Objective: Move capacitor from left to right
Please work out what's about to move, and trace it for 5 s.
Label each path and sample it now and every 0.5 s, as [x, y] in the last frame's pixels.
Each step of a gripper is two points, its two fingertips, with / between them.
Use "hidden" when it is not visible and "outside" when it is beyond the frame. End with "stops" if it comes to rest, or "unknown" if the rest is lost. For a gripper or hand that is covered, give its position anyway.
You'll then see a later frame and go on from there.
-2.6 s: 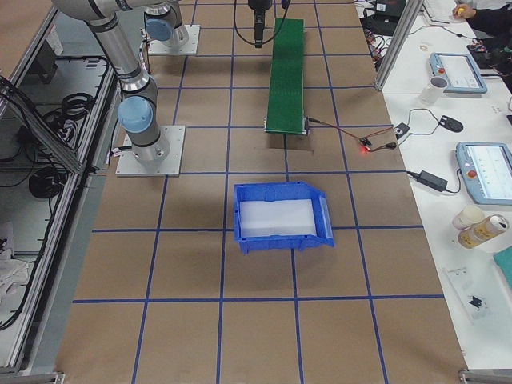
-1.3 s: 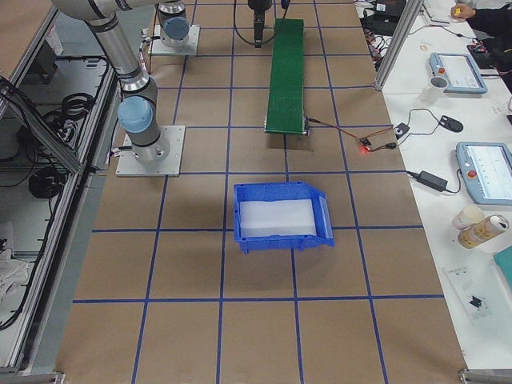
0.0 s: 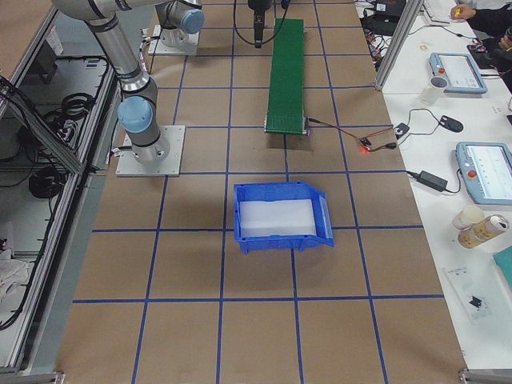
robot's left gripper: outside outside outside outside outside outside outside outside outside/[293, 2] [294, 14]/[293, 18] [290, 21]/[290, 24]

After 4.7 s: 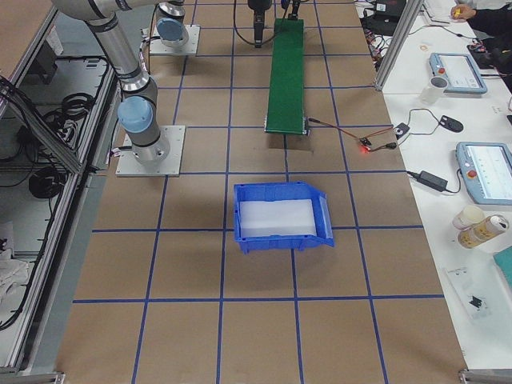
small dark cylindrical capacitor: [293, 18] [291, 22] [289, 27] [289, 33] [289, 38] hidden hidden hidden hidden hidden hidden
robot's left gripper: [294, 16]/[293, 20] [289, 22]/[289, 25] [293, 24]/[292, 29] [288, 15]/[288, 24] outside/[275, 5] outside outside outside stops
robot's right gripper: [259, 32]/[258, 48] [259, 33]/[258, 48] [259, 33]/[258, 48] [259, 33]/[258, 48] [259, 36]/[258, 51] [263, 54]/[263, 68] [278, 71]/[279, 85] [285, 77]/[286, 91] [285, 78]/[286, 92] [284, 79]/[284, 94] [285, 86]/[285, 103]

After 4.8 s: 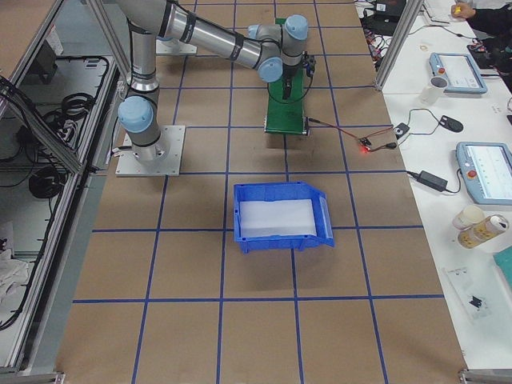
small dark cylindrical capacitor: hidden hidden hidden hidden [286, 97] [286, 103] [287, 112] [292, 138] [298, 165] [285, 204] [283, 216]
robot's right gripper: [284, 82]/[284, 98] [285, 89]/[285, 106] [286, 90]/[286, 108] [287, 90]/[287, 108] [288, 91]/[287, 108] [287, 96]/[286, 111] [287, 108]/[287, 113] [297, 121]/[298, 127] [300, 159]/[304, 165] [285, 200]/[290, 207] [280, 216]/[285, 223]

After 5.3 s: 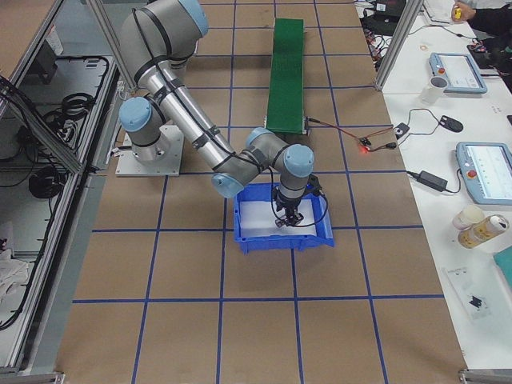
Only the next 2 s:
robot's right gripper: [279, 211]/[288, 224] [277, 174]/[291, 195] [278, 113]/[289, 132] [273, 58]/[278, 75] [264, 36]/[265, 51]

